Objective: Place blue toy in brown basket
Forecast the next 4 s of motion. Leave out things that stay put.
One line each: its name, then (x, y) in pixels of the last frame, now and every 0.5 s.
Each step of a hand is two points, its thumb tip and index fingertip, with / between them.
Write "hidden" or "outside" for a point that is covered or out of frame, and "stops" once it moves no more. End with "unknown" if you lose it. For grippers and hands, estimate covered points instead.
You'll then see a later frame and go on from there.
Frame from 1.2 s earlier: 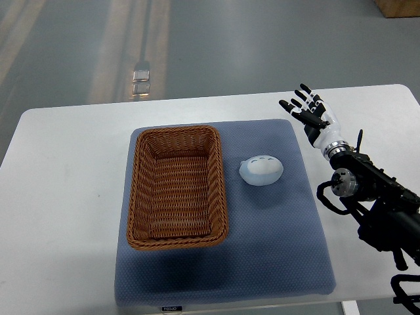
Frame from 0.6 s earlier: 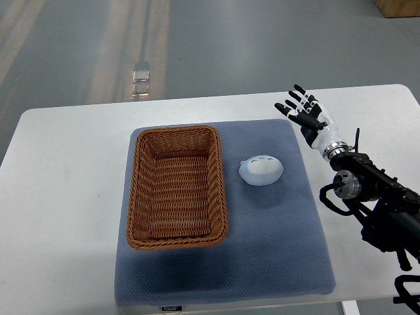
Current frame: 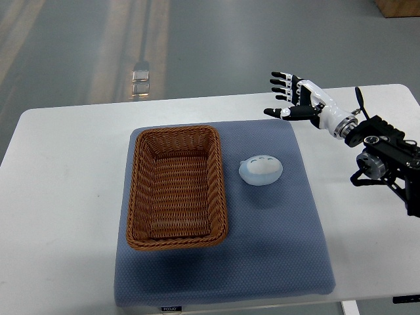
light blue plush toy: (261, 171) (261, 171) (261, 171) (261, 171) (270, 164) (219, 127) (198, 163) (178, 198) (174, 203)
five-fingered robot hand: (265, 112)/(272, 74) (268, 141)/(256, 107) (272, 171)/(240, 139) (264, 190)/(229, 160) (261, 173)/(248, 161) (208, 136)/(195, 121) (207, 125)/(193, 96) (205, 114)/(190, 71) (255, 108)/(262, 73)

